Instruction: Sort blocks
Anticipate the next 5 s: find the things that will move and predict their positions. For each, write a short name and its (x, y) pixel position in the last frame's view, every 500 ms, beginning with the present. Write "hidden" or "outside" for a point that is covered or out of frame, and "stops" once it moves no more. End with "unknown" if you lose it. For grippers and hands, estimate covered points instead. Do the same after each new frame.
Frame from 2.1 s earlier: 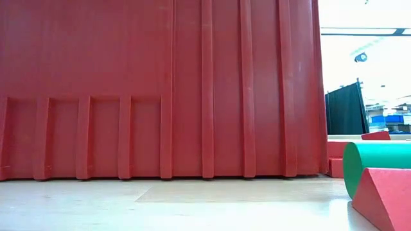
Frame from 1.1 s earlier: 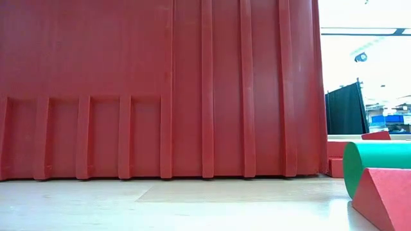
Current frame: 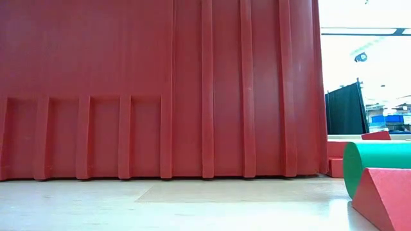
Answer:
red plastic bin: (162, 89) (158, 89) (157, 89) (157, 89) (156, 89) (153, 89) (149, 89) stops

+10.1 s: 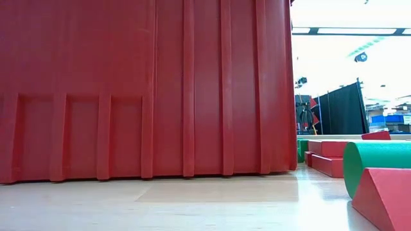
red plastic bin: (143, 89) (143, 89) (143, 89) (143, 89) (143, 89) (143, 89) (143, 89) (143, 89) (146, 89) (151, 89) (152, 89)
blue block: hidden hidden (304, 137) (298, 148) (298, 148) (298, 148) (298, 148) (298, 148) (298, 148) hidden hidden

